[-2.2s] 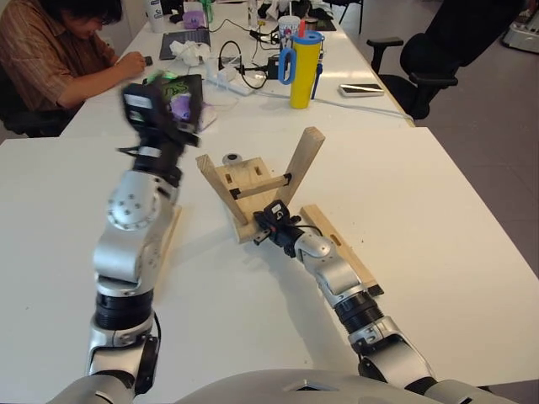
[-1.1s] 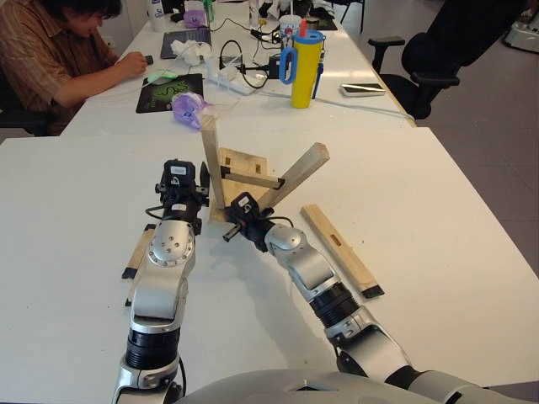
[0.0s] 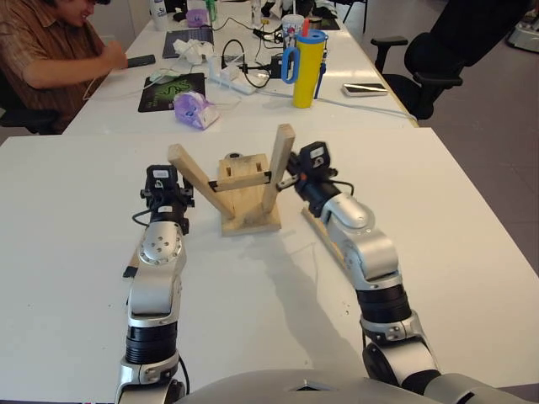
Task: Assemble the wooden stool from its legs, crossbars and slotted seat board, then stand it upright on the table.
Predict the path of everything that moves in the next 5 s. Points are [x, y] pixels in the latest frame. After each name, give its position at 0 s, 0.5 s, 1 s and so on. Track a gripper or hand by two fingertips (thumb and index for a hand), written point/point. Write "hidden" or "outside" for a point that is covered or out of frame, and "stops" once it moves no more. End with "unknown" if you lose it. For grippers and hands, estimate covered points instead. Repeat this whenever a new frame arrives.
wooden seat board with two legs and crossbar: [243, 185] [241, 187] [205, 201] [200, 203] [202, 203] [199, 199] [195, 184] [197, 184] [197, 185] [196, 185] [204, 186]
left gripper: [160, 173]/[185, 173] [147, 185]/[172, 188] [61, 97]/[96, 102] [93, 109]/[118, 123] [163, 238]/[167, 258] [210, 266]/[215, 288] [199, 236]/[207, 257] [207, 235]/[214, 253] [200, 225]/[210, 240] [193, 216]/[206, 227] [194, 210]/[206, 219]
right gripper: [281, 154]/[288, 151] [293, 183]/[298, 181] [233, 215]/[237, 212] [260, 202]/[264, 199] [271, 189]/[275, 186] [263, 196]/[266, 193] [253, 192]/[256, 188] [265, 194]/[267, 190] [275, 188]/[278, 184] [285, 181]/[289, 178] [293, 178]/[297, 175]
hand on the left: [119, 50]/[126, 61] [108, 61]/[113, 69] [37, 116]/[41, 127] [37, 118]/[44, 128] [61, 112]/[65, 120] [44, 104]/[47, 112] [49, 99]/[53, 108] [61, 97]/[65, 105] [68, 96]/[72, 104] [76, 95]/[79, 103] [80, 96]/[83, 104]
hand on the right: [110, 49]/[116, 43] [109, 58]/[115, 59] outside outside outside outside outside outside outside outside outside

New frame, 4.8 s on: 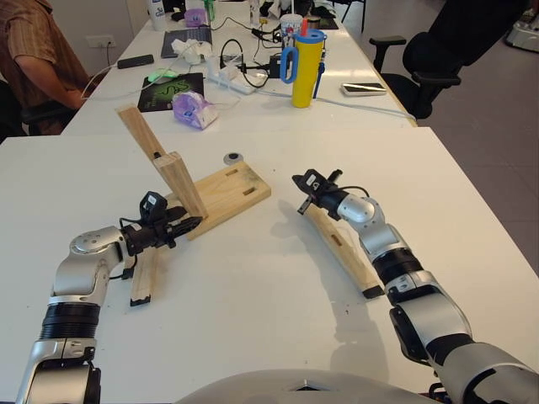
wooden seat board with two legs and crossbar: [196, 185] [213, 190] [217, 205] [217, 206] [226, 210] [236, 205] [246, 200] [253, 195] stops
short wooden crossbar with black ends: [132, 252] [132, 252] [132, 252] [132, 252] [132, 252] [132, 252] [132, 252] [132, 252] [133, 251] [134, 251] [152, 193]
left gripper: [189, 210]/[203, 219] [198, 215]/[210, 224] [192, 235]/[203, 250] [177, 253]/[184, 277] [205, 258]/[214, 284] [167, 240]/[183, 259] [129, 223]/[153, 234] [100, 214]/[129, 218] [110, 234]/[135, 236] [119, 254]/[140, 255] [138, 207]/[159, 211]
right gripper: [291, 178]/[296, 175] [292, 182]/[297, 179] [284, 202]/[288, 199] [276, 220]/[280, 217] [281, 244]/[284, 241] [282, 228]/[285, 225] [282, 213]/[286, 209] [283, 201]/[287, 197] [288, 202]/[293, 199] [294, 203]/[298, 201] [301, 175]/[308, 173]
hand on the left: [81, 94]/[83, 103] [72, 98]/[76, 106] [47, 101]/[52, 109] [54, 100]/[59, 109] [83, 95]/[86, 104] [83, 94]/[86, 103] [83, 93]/[85, 101] [86, 89]/[89, 97] [105, 78]/[111, 83] [125, 66]/[134, 70] [132, 61]/[142, 65]

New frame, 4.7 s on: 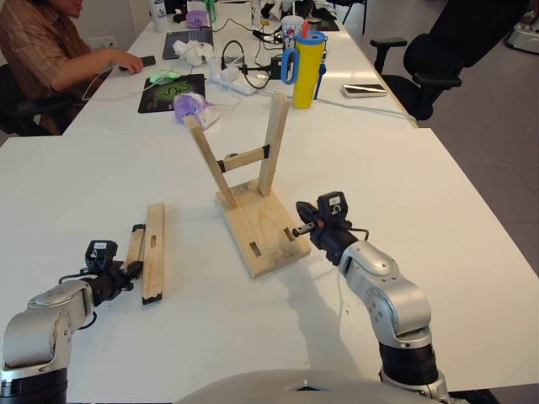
short wooden crossbar with black ends: [135, 251] [163, 155] [191, 60] [264, 71] [289, 95] [305, 123] [325, 164] [347, 213] [353, 219] [350, 222] [344, 223]
left gripper: [123, 262]/[142, 263] [148, 171]/[170, 177] [173, 80]/[197, 90] [243, 89]/[260, 103] [267, 111]/[281, 125] [256, 113]/[278, 128] [238, 120]/[266, 136] [221, 145]/[247, 156] [218, 151]/[244, 163] [223, 149]/[249, 162] [226, 147]/[252, 160]
right gripper: [296, 204]/[301, 201] [304, 155]/[313, 154] [313, 107]/[326, 108] [305, 64]/[320, 67] [304, 49]/[318, 54] [318, 80]/[329, 84] [336, 130]/[345, 132] [353, 180]/[361, 181] [358, 189]/[368, 189] [351, 197]/[360, 196] [343, 194]/[354, 191]
hand on the left: [132, 61]/[142, 64] [133, 61]/[142, 65] [133, 61]/[142, 66] [132, 61]/[140, 66] [117, 45]/[125, 46] [97, 66]/[104, 70] [74, 92]/[78, 102] [57, 98]/[54, 108] [63, 94]/[60, 105] [79, 82]/[82, 90] [90, 71]/[97, 78]
hand on the right: outside outside outside outside outside outside [98, 76]/[105, 78] [97, 53]/[107, 61] [93, 51]/[101, 59] [75, 54]/[84, 61] [73, 58]/[82, 62]

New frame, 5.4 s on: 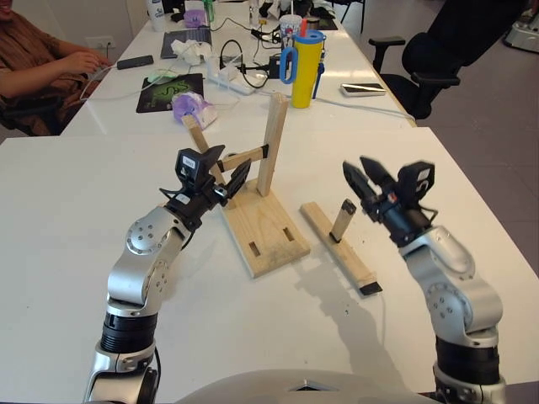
wooden seat board with two legs and crossbar: [253, 195] [253, 195] [253, 195] [252, 194] [243, 183] stops
short wooden crossbar with black ends: [342, 221] [342, 221] [342, 221] [341, 221] [340, 221] [340, 221] [340, 221] [348, 183] [382, 45] [342, 78] [312, 106]
slotted wooden leg: [339, 247] [339, 247] [339, 247] [339, 247] [338, 246] [338, 246] [338, 246] [332, 203] [310, 67] [276, 108] [251, 143]
left gripper: [225, 145]/[252, 158] [228, 144]/[254, 158] [243, 181]/[264, 199] [258, 241]/[271, 265] [227, 238]/[238, 261] [211, 225]/[227, 245] [195, 215]/[213, 233] [192, 185]/[214, 201] [214, 137]/[227, 150] [220, 122]/[234, 126] [224, 110]/[240, 109]
right gripper: [344, 162]/[360, 157] [330, 166]/[348, 160] [335, 143]/[356, 137] [361, 137]/[381, 132] [372, 204]/[388, 197] [346, 248]/[366, 234] [334, 264]/[354, 251] [330, 222]/[350, 216] [307, 109]/[325, 109] [292, 151]/[305, 143] [282, 186]/[291, 170]
hand on the left: [94, 58]/[102, 65] [122, 60]/[130, 64] [147, 64]/[156, 65] [159, 69]/[169, 68] [158, 71]/[168, 69] [120, 49]/[129, 44] [61, 123]/[62, 130] [67, 123]/[67, 131] [89, 52]/[94, 57] [118, 55]/[124, 59] [141, 56]/[148, 60]
hand on the right: [103, 62]/[112, 65] outside outside outside outside outside outside outside [109, 63]/[115, 64] [114, 60]/[121, 59] [119, 58]/[126, 55]

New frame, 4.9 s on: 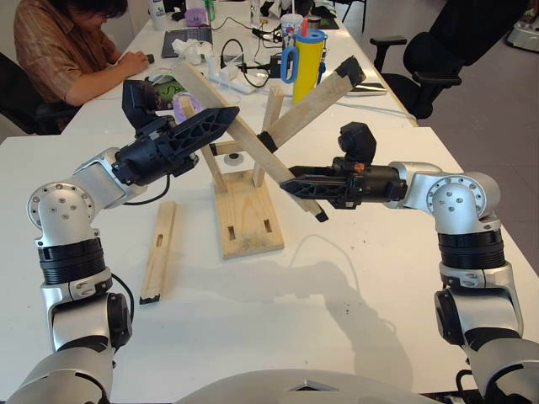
wooden seat board with two legs and crossbar: [241, 182] [241, 182] [241, 182] [241, 180] [242, 176] [242, 173] [244, 172] [246, 170] [244, 171] [243, 174] [243, 177]
short wooden crossbar with black ends: [311, 105] [301, 109] [246, 118] [226, 135] [243, 156] [252, 170] [256, 179] [261, 190] [256, 191] [246, 198] [240, 201]
slotted wooden leg: [249, 141] [245, 142] [201, 144] [185, 155] [204, 171] [214, 181] [217, 185] [221, 192] [215, 193] [203, 196] [196, 198]
left gripper: [224, 109]/[240, 108] [217, 111]/[232, 110] [175, 117]/[191, 119] [164, 130]/[180, 137] [187, 145]/[203, 158] [200, 155]/[216, 171] [205, 162]/[221, 181] [201, 181]/[217, 203] [171, 205]/[189, 225] [152, 246]/[178, 254] [143, 267]/[170, 268]
right gripper: [280, 185]/[289, 169] [287, 187]/[290, 174] [276, 225]/[277, 204] [267, 248]/[271, 221] [268, 244]/[273, 218] [268, 241]/[273, 216] [267, 240]/[273, 215] [264, 240]/[272, 215] [258, 240]/[268, 217] [245, 243]/[260, 224] [248, 239]/[267, 225]
hand on the left: [141, 56]/[148, 61] [136, 56]/[144, 61] [133, 56]/[140, 61] [132, 57]/[139, 62] [130, 58]/[138, 63] [129, 58]/[137, 64] [128, 58]/[136, 64] [128, 58]/[135, 64] [126, 59]/[134, 65] [131, 58]/[139, 64] [135, 57]/[142, 63]

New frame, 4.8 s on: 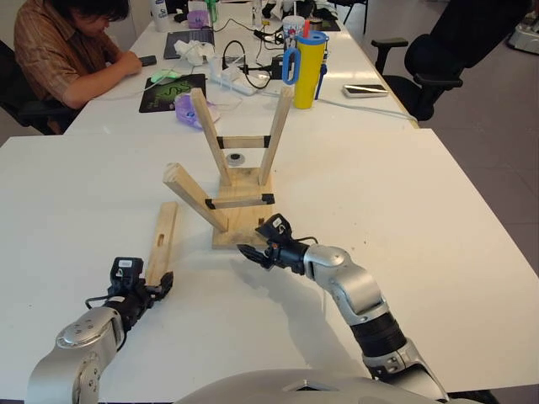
slotted wooden leg: [161, 251] [161, 248] [109, 118] [179, 37] [256, 32] [339, 78] [375, 98] [369, 101] [352, 121] [329, 151] [305, 181]
left gripper: [141, 270]/[172, 272] [146, 263]/[168, 263] [100, 146]/[125, 143] [162, 45]/[198, 44] [221, 44]/[255, 49] [279, 109]/[301, 124] [302, 137]/[319, 156] [296, 106]/[312, 124] [284, 126]/[300, 147] [268, 181]/[284, 206] [252, 236]/[268, 265]
right gripper: [237, 245]/[255, 229] [264, 230]/[284, 218] [316, 203]/[338, 196] [313, 154]/[334, 147] [342, 108]/[352, 112] [394, 64]/[384, 88] [405, 60]/[394, 85] [394, 66]/[387, 89] [371, 92]/[368, 106] [340, 131]/[340, 132] [309, 169]/[312, 157]

